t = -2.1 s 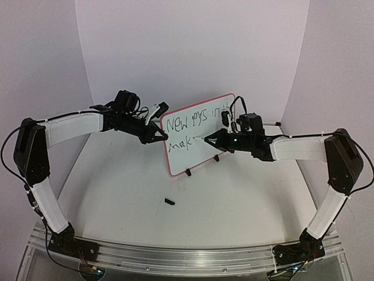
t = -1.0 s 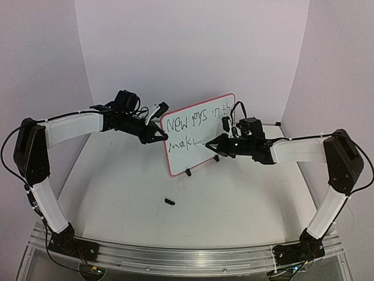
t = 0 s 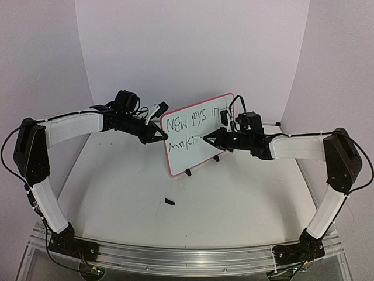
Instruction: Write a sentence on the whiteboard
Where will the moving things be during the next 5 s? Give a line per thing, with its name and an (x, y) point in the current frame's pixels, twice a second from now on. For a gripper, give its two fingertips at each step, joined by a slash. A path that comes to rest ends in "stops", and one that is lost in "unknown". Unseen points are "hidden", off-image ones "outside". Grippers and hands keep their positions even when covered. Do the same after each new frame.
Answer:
white marker: (205, 138) (207, 138) (208, 138) (209, 141) (209, 143) (210, 141) (209, 138) (209, 138) (210, 139) (211, 142) (212, 144)
right gripper: (203, 139)/(203, 136) (205, 139)/(205, 136) (207, 139)/(207, 136) (207, 143)/(207, 140) (208, 144)/(208, 141) (208, 143)/(209, 140) (207, 140)/(208, 137) (207, 139)/(207, 136) (208, 140)/(209, 137) (210, 143)/(210, 140) (210, 146)/(211, 143)

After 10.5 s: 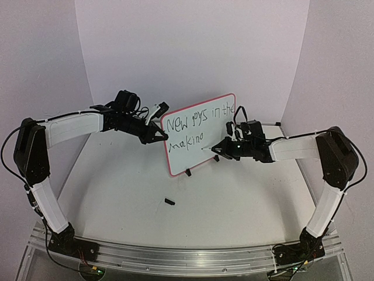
white marker: (213, 148) (213, 148) (213, 140) (214, 133) (217, 132) (218, 138) (218, 140) (218, 141) (226, 134) (234, 128) (240, 126)
left gripper: (167, 138)/(167, 135) (167, 138)/(167, 135) (167, 138)/(167, 135) (167, 138)/(167, 135) (167, 138)/(167, 135) (167, 138)/(167, 135) (167, 138)/(167, 135) (167, 138)/(167, 135) (170, 144)/(170, 141) (167, 149)/(168, 146) (162, 148)/(163, 145)
right gripper: (211, 150)/(212, 148) (212, 150)/(212, 147) (212, 142)/(213, 139) (213, 134)/(214, 131) (216, 134)/(216, 131) (217, 140)/(217, 137) (216, 142)/(217, 139) (216, 143)/(216, 140) (225, 136)/(225, 133) (233, 130)/(234, 127) (239, 128)/(240, 125)

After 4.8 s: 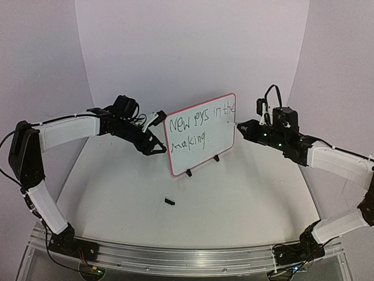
white marker: (238, 125) (243, 126) (246, 130) (246, 136) (245, 137) (245, 138) (245, 139) (246, 140) (242, 150) (230, 174) (222, 194)
black marker cap: (169, 201) (169, 201) (169, 201) (169, 201) (170, 202) (174, 205) (178, 210) (179, 210) (180, 211) (187, 210) (193, 211)
left gripper: (165, 152)/(166, 148) (158, 145)/(159, 142) (162, 168)/(163, 165) (170, 194)/(172, 190) (174, 203)/(176, 199) (176, 209)/(178, 205) (179, 216)/(179, 211) (178, 215)/(179, 210) (178, 215)/(180, 210) (185, 213)/(185, 209) (192, 214)/(191, 210)
right gripper: (237, 127)/(238, 124) (241, 129)/(242, 126) (244, 132)/(245, 129) (244, 138)/(245, 135) (243, 139)/(245, 136) (243, 140)/(244, 137) (243, 141)/(244, 138) (244, 142)/(245, 139) (241, 152)/(241, 149) (229, 177)/(228, 173) (223, 196)/(220, 193)

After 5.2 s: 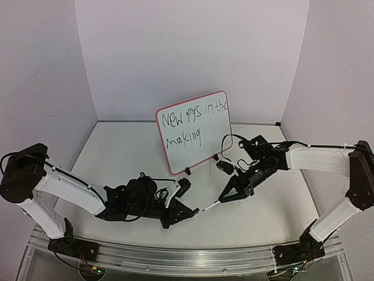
white marker: (220, 201) (217, 200) (217, 200) (216, 202) (216, 202) (216, 203) (216, 203) (215, 204) (215, 205) (214, 205) (212, 207)
right gripper: (221, 203)/(219, 199) (219, 202)/(216, 198) (218, 202)/(216, 198) (218, 203)/(215, 200) (217, 204)/(215, 201) (217, 204)/(214, 201) (217, 205)/(214, 201) (217, 206)/(214, 202) (216, 207)/(213, 203) (215, 207)/(212, 203) (214, 209)/(211, 206)

